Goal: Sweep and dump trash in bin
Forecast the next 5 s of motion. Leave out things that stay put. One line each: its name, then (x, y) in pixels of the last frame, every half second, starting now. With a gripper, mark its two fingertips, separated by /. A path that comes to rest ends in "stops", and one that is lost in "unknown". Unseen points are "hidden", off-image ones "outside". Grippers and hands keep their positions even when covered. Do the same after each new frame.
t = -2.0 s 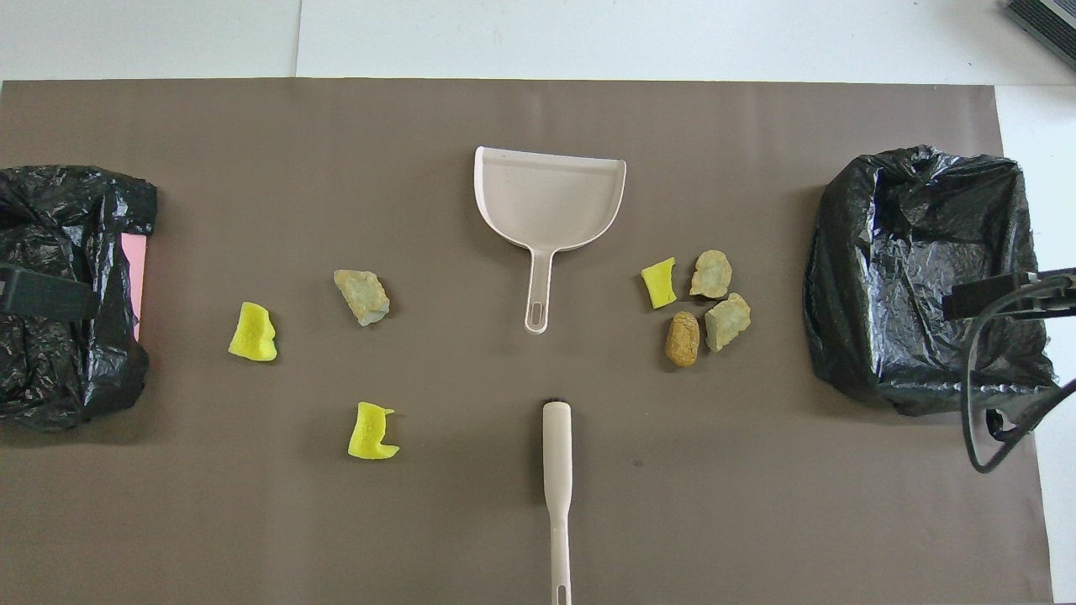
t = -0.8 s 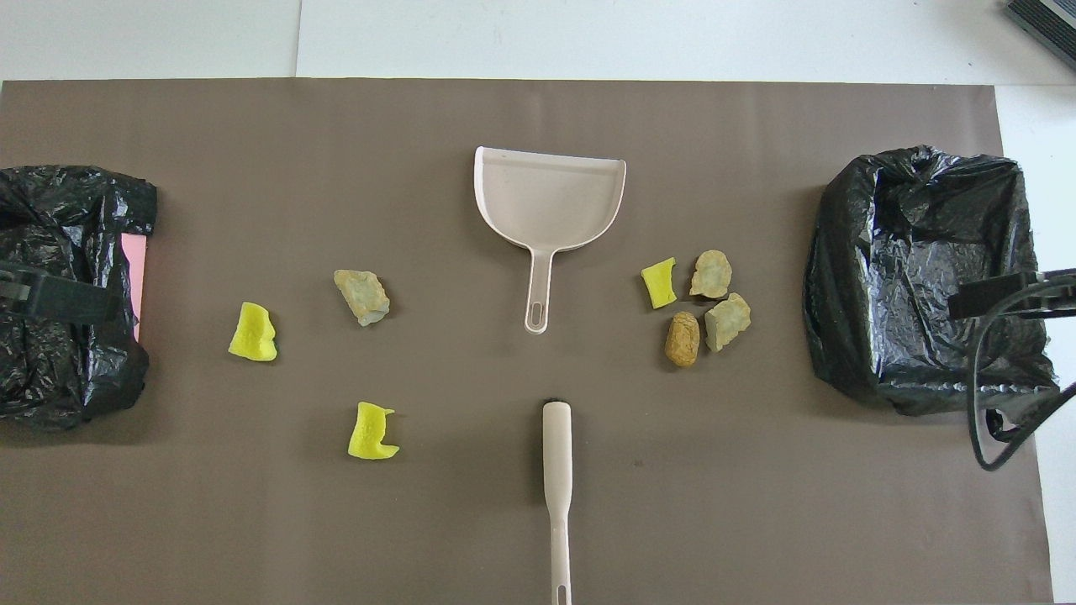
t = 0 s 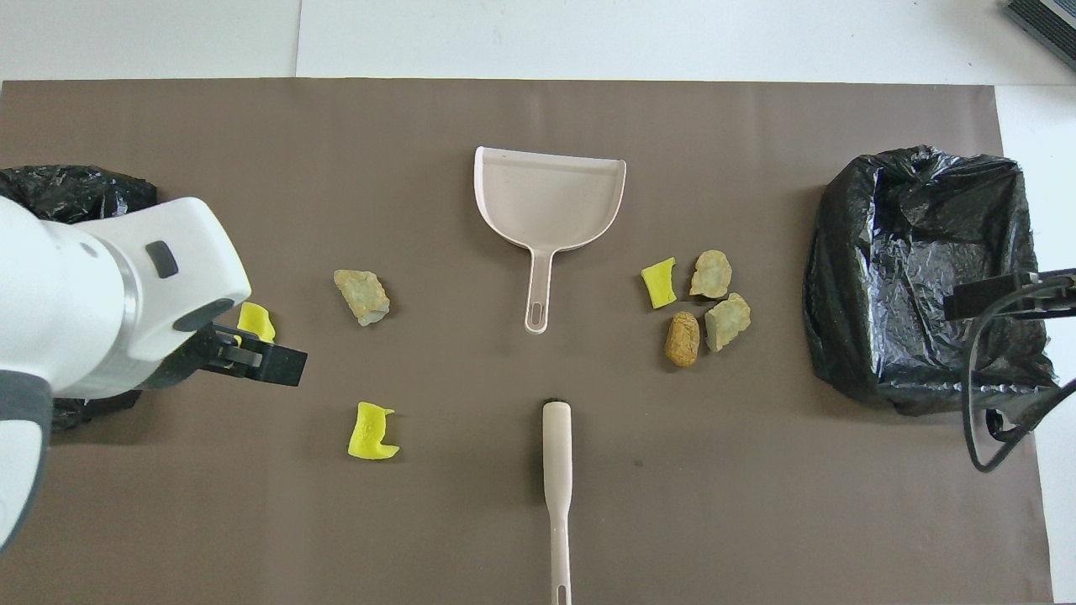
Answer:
beige dustpan: (548, 215) (548, 215) (548, 215) (548, 215) (548, 215) (548, 215) (548, 215) (548, 215) (537, 210) (558, 232) (556, 303)
beige hand brush: (558, 501) (558, 501) (558, 501) (558, 501) (558, 501) (558, 501) (556, 501) (512, 505) (400, 430) (304, 395) (214, 369)
robot's left gripper: (358, 399)/(268, 375) (465, 447)/(382, 425) (541, 504)/(465, 483) (589, 541)/(522, 523) (589, 562)/(527, 546) (585, 566)/(538, 557) (567, 572)/(548, 569) (509, 577)/(489, 574) (416, 494)/(395, 496) (294, 437)/(272, 444) (225, 421)/(204, 428)
robot's right gripper: (1025, 305)/(933, 309) (940, 280)/(860, 280) (795, 247)/(729, 247) (702, 234)/(638, 221) (600, 247)/(539, 233) (562, 264)/(502, 252) (566, 286)/(506, 275) (548, 288)/(525, 284) (573, 285)/(551, 288) (653, 303)/(635, 318) (659, 344)/(650, 365)

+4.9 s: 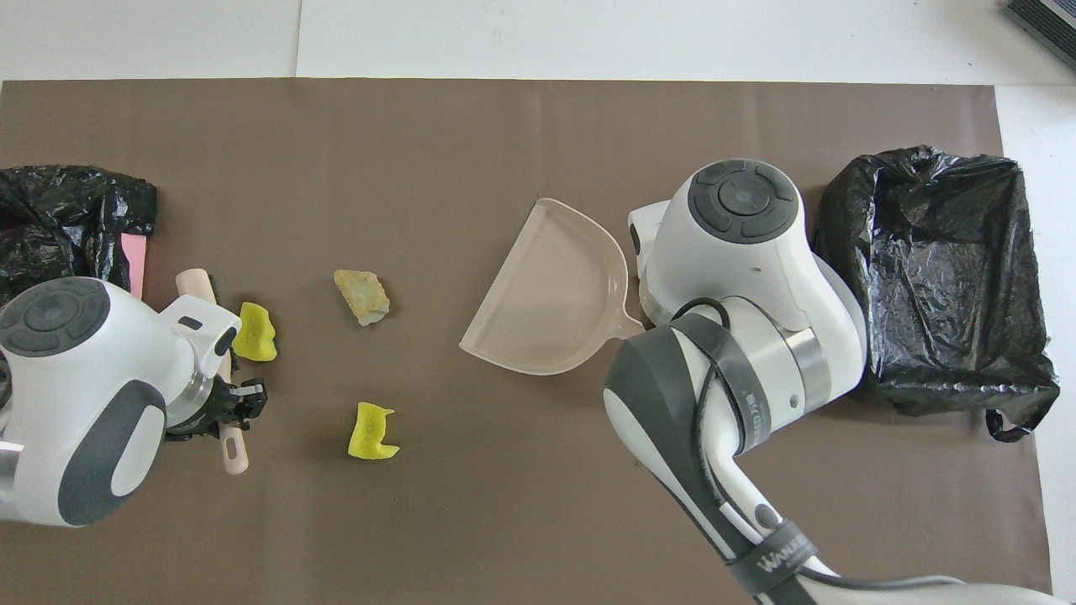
beige dustpan: (560, 296) (528, 350) (518, 363) (513, 368) (514, 368) (516, 369) (523, 381) (528, 390) stops
beige hand brush: (213, 370) (218, 361) (250, 353) (345, 370) (388, 385) (431, 401) (408, 426) (371, 451) (363, 458) (355, 465) (404, 442)
thick yellow scrap: (252, 333) (255, 331) (283, 318) (386, 338) (431, 356) (475, 379) (488, 404) (496, 420) stops
curved yellow scrap: (372, 432) (372, 432) (372, 432) (372, 432) hidden hidden hidden hidden hidden (382, 420) (425, 392)
large pale bread piece: (361, 296) (361, 296) (361, 296) (407, 300) (456, 320) (503, 344) (510, 364) (508, 375) stops
robot's left gripper: (228, 421)/(207, 428) (240, 409)/(220, 415) (294, 411)/(274, 413) (342, 424)/(324, 421) (401, 453)/(383, 446) (429, 463)/(410, 457) (416, 487)/(395, 488) (401, 503)/(382, 512) (380, 521)/(362, 533) (389, 511)/(372, 522) (429, 484)/(411, 490)
robot's right gripper: (660, 339)/(650, 360) (622, 365)/(617, 386) (607, 386)/(600, 407) (604, 390)/(597, 410) (610, 400)/(601, 419) (611, 401)/(602, 420) (617, 394)/(612, 414) (625, 380)/(625, 401) stops

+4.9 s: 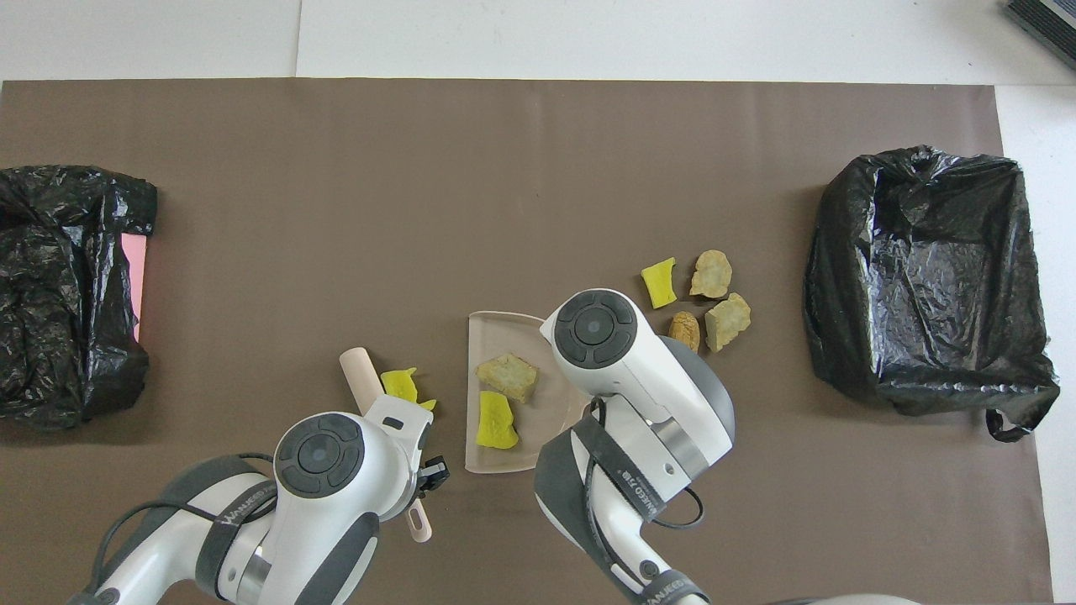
beige dustpan: (526, 392) (526, 392) (526, 392) (526, 392) (577, 384) (631, 374) (840, 312) (986, 270) (1019, 274) (1031, 285) (1044, 279)
beige hand brush: (387, 444) (450, 437) (496, 453) (454, 451) (449, 463) (464, 489) (492, 525) (507, 544) stops
thick yellow scrap: (496, 420) (504, 425) (537, 433) (525, 432) (564, 427) (607, 419) (808, 361) (952, 318) (988, 323) (971, 343) (960, 338)
curved yellow scrap: (405, 395) (475, 383) (523, 396) (502, 397) (544, 389) (588, 377) (792, 315) (936, 274) (947, 294) (917, 329) (918, 327)
large pale bread piece: (508, 375) (513, 373) (547, 373) (542, 380) (589, 374) (637, 365) (851, 312) (1001, 272) (1013, 271) (958, 285) (935, 286)
robot's left gripper: (417, 490)/(400, 498) (468, 490)/(450, 493) (509, 514)/(490, 515) (467, 507)/(447, 510) (462, 518)/(442, 520) (501, 576)/(481, 578) outside outside (539, 580)/(484, 586) (492, 446)/(414, 446) (358, 326)/(267, 312)
robot's right gripper: (624, 380)/(624, 401) (624, 380)/(624, 401) (624, 380)/(624, 401) (624, 380)/(624, 401) (673, 383)/(671, 406) (812, 363)/(808, 388) (1051, 325)/(1044, 350) outside outside outside outside

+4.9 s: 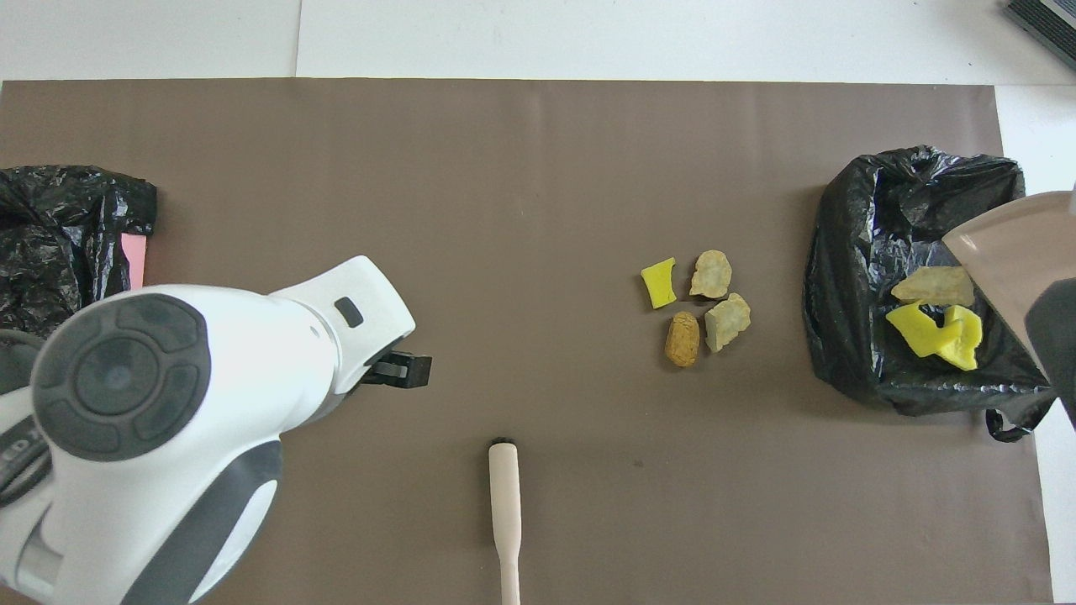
beige dustpan: (1049, 281) (1030, 276) (946, 258) (764, 233) (610, 229) (522, 216) (509, 215) stops
robot's left gripper: (402, 360)/(316, 347) (205, 293)/(100, 273) (128, 288)/(23, 270) (116, 290)/(10, 271) (118, 292)/(13, 273) (117, 293)/(11, 273) (117, 293)/(11, 273) (117, 293)/(11, 273) (116, 292)/(10, 274) (99, 291)/outside (151, 284)/(47, 264)
robot's right gripper: outside outside outside (864, 287)/(845, 309) (658, 322)/(634, 328) (522, 303)/(499, 302) (508, 289)/(487, 287) (514, 295)/(484, 293) (543, 311)/(479, 309) (558, 416)/(487, 419) (543, 561)/(476, 575)

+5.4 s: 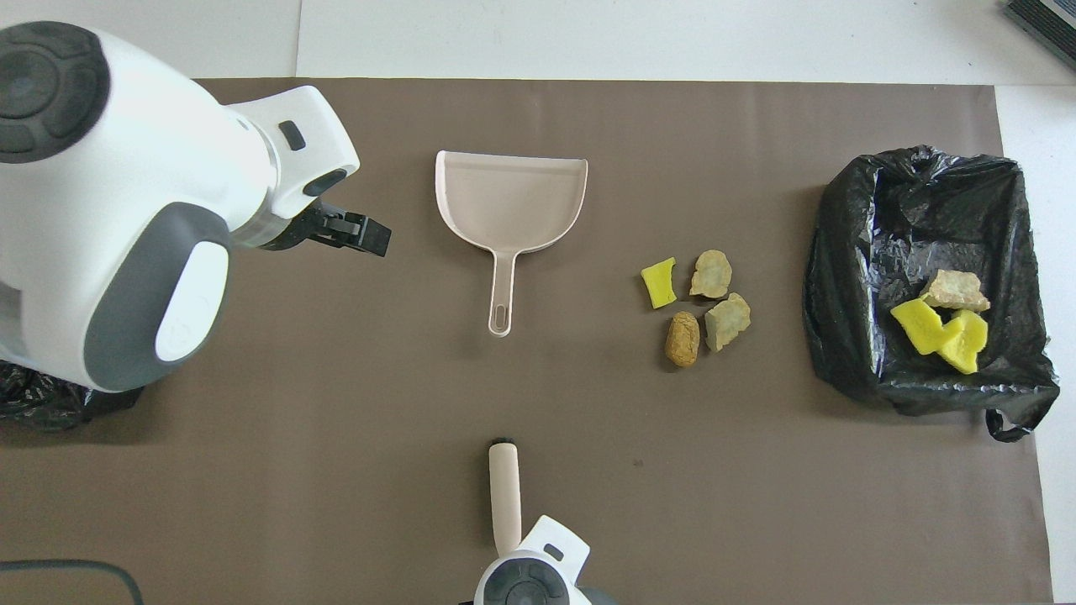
beige dustpan: (509, 218) (509, 218) (509, 218) (511, 216) (511, 206) (501, 209) (501, 257) (513, 317) (512, 339) stops
beige hand brush: (508, 541) (508, 541) (526, 535) (593, 489) (693, 389) (747, 312) (724, 304) (708, 315) (748, 326) (715, 349) (658, 360)
small yellow scrap: (659, 282) (659, 282) (659, 282) (659, 282) (659, 282) (659, 282) (648, 287) (625, 297) (625, 297) (612, 292) (588, 288)
small pale bread piece: (711, 274) (711, 274) (711, 274) (711, 274) (711, 274) (711, 274) (691, 281) (656, 295) (659, 296) (643, 295) (615, 295)
pale bread piece: (726, 321) (726, 321) (726, 321) (726, 321) (726, 321) (726, 321) hidden hidden (716, 331) (682, 335) (630, 341)
brown oval bread piece: (681, 339) (681, 339) (681, 339) (681, 339) (681, 339) (681, 339) (681, 339) hidden (678, 346) (648, 354) (602, 365)
robot's left gripper: (365, 240)/(283, 218) (500, 250)/(432, 236) (521, 280)/(460, 269) (523, 282)/(477, 275) (506, 270)/(486, 266) (460, 264)/(442, 252) (444, 293)/(435, 274) (431, 343)/(429, 322) (429, 358)/(426, 337) stops
robot's right gripper: (551, 594)/outside (538, 602)/outside (535, 602)/outside (608, 562)/(590, 566) (719, 432)/(700, 434) (777, 340)/(758, 343) (736, 345)/(719, 347) (713, 359)/(695, 359) (770, 371)/(751, 373) (755, 394)/(737, 395) (671, 406)/(654, 408)

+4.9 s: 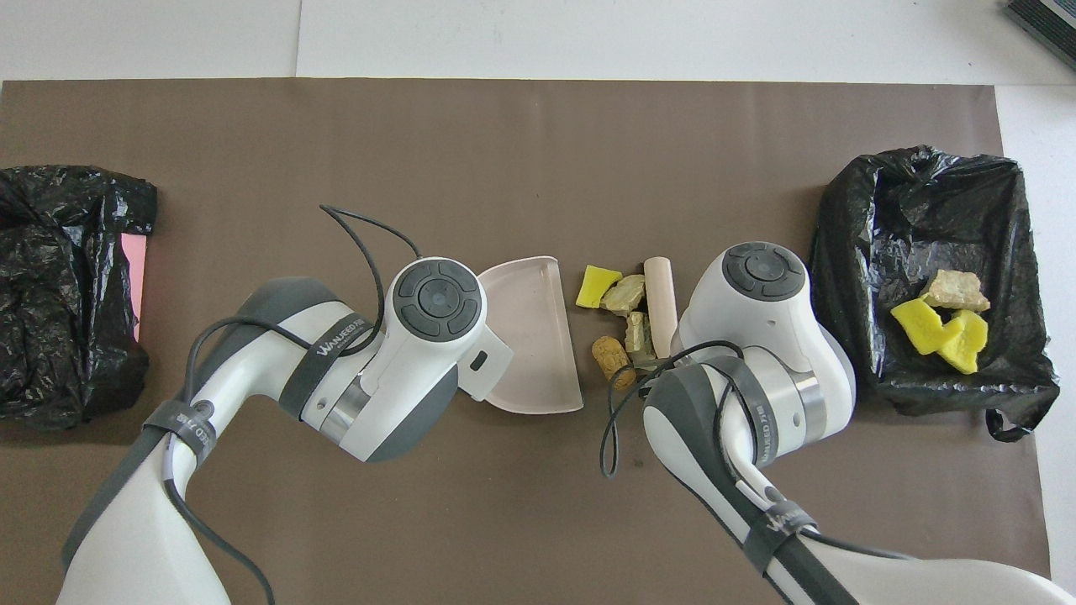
beige dustpan: (509, 338) (506, 334) (496, 323) (461, 310) (346, 261) (157, 225) (0, 244) hidden hidden hidden hidden
beige hand brush: (667, 358) (596, 371) (585, 358) (603, 422) (568, 478) (560, 501) stops
small yellow scrap: (597, 286) (527, 301) (503, 286) (473, 272) (362, 220) (177, 180) hidden hidden hidden hidden hidden
small pale bread piece: (624, 294) (556, 301) (534, 293) (502, 280) (393, 230) (198, 189) (2, 193) hidden (47, 312) (61, 326) (61, 326)
pale bread piece: (641, 339) (564, 353) (527, 343) (491, 330) (379, 286) (190, 255) (7, 269) hidden hidden (19, 358) (19, 358)
brown oval bread piece: (612, 363) (539, 381) (497, 365) (459, 351) (344, 308) (160, 284) (0, 309) hidden hidden hidden hidden
robot's left gripper: (426, 359)/(423, 338) (424, 356)/(420, 335) (415, 348)/(411, 327) (383, 332)/(381, 311) (251, 276)/(249, 252) (31, 269)/(24, 243) outside outside outside outside outside
robot's right gripper: (681, 403)/(664, 405) (601, 423)/(585, 423) (592, 416)/(574, 416) (633, 480)/(612, 480) (580, 544)/(561, 544) (570, 560)/(552, 559) (567, 559)/(549, 558) (568, 556)/(551, 556) (578, 552)/(541, 553) (606, 471)/(539, 469) (699, 365)/(626, 362)

